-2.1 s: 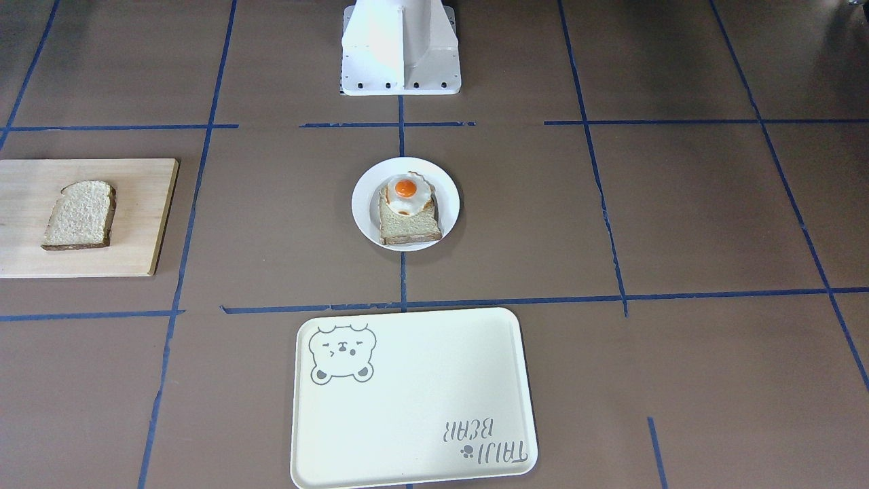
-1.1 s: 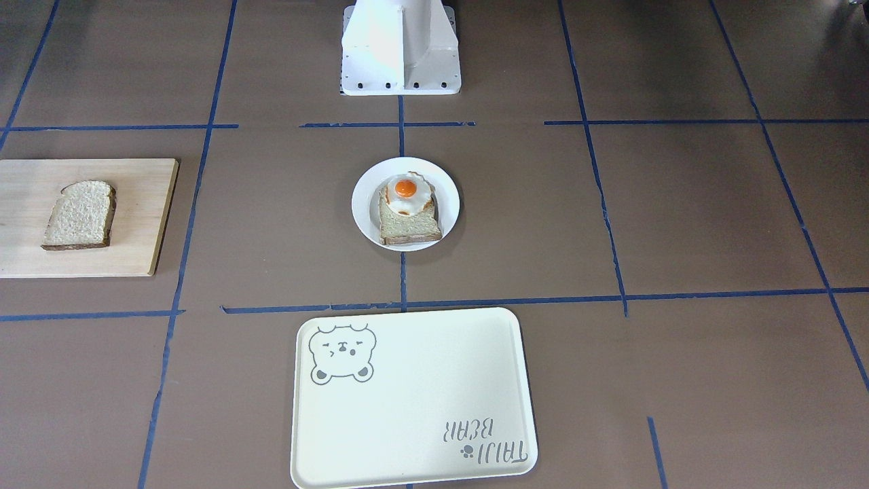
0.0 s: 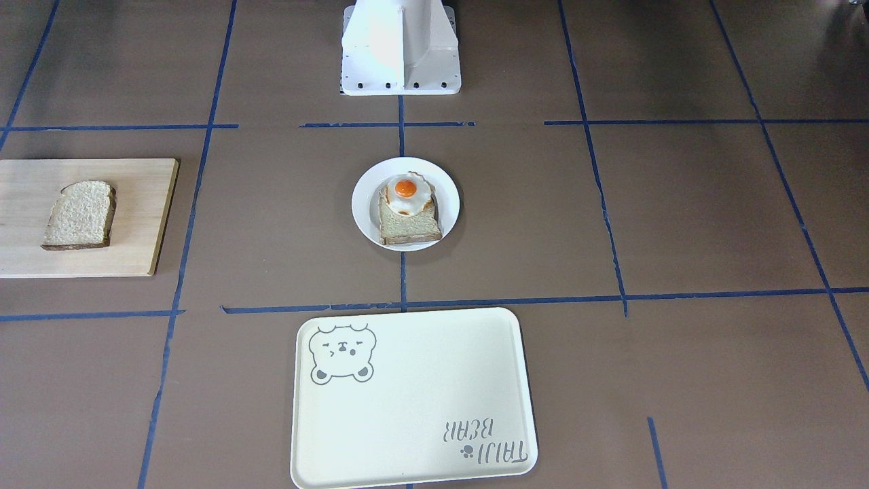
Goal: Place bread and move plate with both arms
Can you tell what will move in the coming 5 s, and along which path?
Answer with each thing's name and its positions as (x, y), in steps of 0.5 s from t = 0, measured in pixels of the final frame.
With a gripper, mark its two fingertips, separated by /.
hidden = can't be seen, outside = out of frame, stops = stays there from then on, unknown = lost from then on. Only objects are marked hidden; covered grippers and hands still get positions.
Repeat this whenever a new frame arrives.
plain bread slice: (80, 215) (80, 215) (80, 215) (80, 215) (80, 215) (79, 215) (80, 214) (87, 213) (94, 212) (111, 211) (145, 214)
robot's right gripper: outside outside (18, 186)/outside (56, 197)/(10, 199) (73, 209)/(28, 210) (73, 211)/(30, 212) (66, 214)/(45, 214) (62, 214)/(53, 214) (67, 210)/(64, 210) (75, 201)/(73, 201) (102, 201)/(101, 201)

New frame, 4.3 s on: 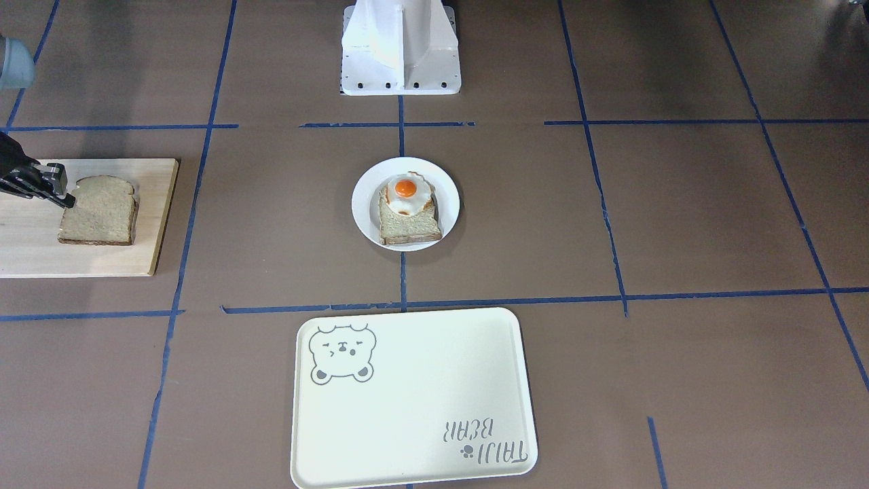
plain bread slice: (99, 211) (133, 213) (167, 216) (245, 205) (369, 180) (398, 184) (406, 195) (413, 205) stops
robot's left gripper: outside outside outside outside outside outside outside outside outside outside (850, 178)/(804, 171)
robot's right gripper: (73, 203)/(71, 204) (90, 201)/(89, 201) (122, 201)/(121, 201) (210, 196)/(209, 197) (347, 168)/(346, 169) (388, 159)/(387, 160) (385, 181)/(384, 181) (387, 195)/(386, 196) (389, 194)/(379, 201) (377, 191)/(346, 209) (286, 225)/(246, 243)

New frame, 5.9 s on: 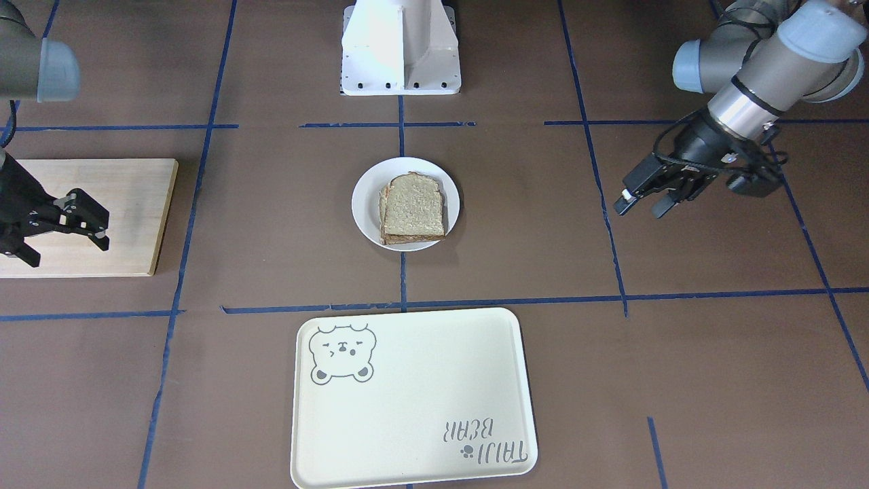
plain bread slice: (413, 205) (413, 205) (413, 205) (413, 205) (413, 205) (413, 205) (410, 206) (407, 206) (409, 235) (412, 274) (416, 313)
white round plate: (406, 204) (406, 204) (406, 204) (406, 204) (406, 204) (406, 204) (404, 204) (400, 204) (399, 231) (399, 268) (399, 305)
bread slice with fried egg: (409, 209) (409, 209) (409, 209) (409, 209) (409, 209) (409, 209) (407, 210) (404, 210) (405, 238) (407, 275) (409, 313)
robot's left gripper: (655, 215)/(621, 212) (600, 222)/(576, 217) (537, 209)/(517, 205) (486, 208)/(472, 205) (465, 204)/(453, 202) (452, 203)/(441, 201) (444, 199)/(434, 197) (437, 195)/(435, 194) (430, 197)/(428, 196) (421, 213)/(420, 212) (424, 258)/(422, 258)
robot's right gripper: (105, 245)/(42, 260) (29, 214)/outside outside outside outside outside outside outside outside outside outside

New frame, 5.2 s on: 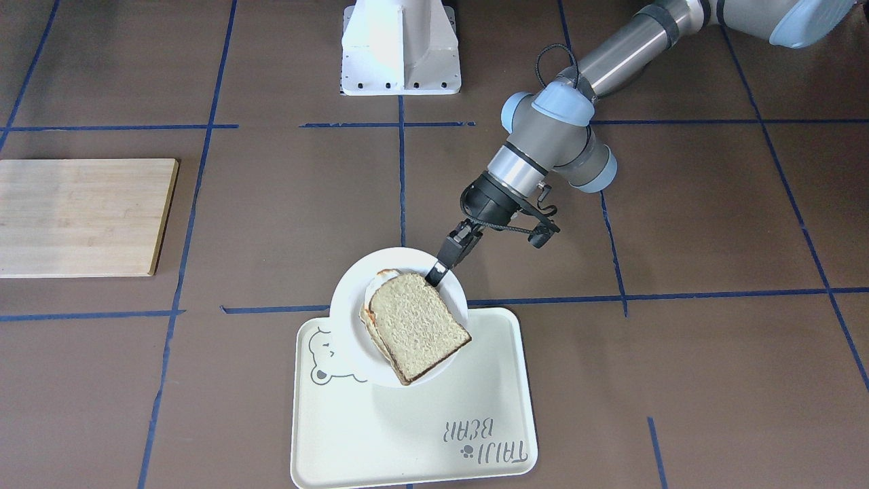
plain bread slice: (417, 326) (422, 369) (425, 399) stops
white round plate: (399, 316) (406, 357) (410, 386) stops
bread slice with fried egg: (410, 325) (415, 367) (419, 397) stops
robot's left gripper: (430, 279)/(429, 280) (439, 334)/(438, 334) (436, 350)/(434, 352) (459, 341)/(444, 359) (517, 299)/(486, 319) (604, 261)/(557, 274) (722, 240)/(668, 246) (842, 216)/(783, 215) outside outside outside

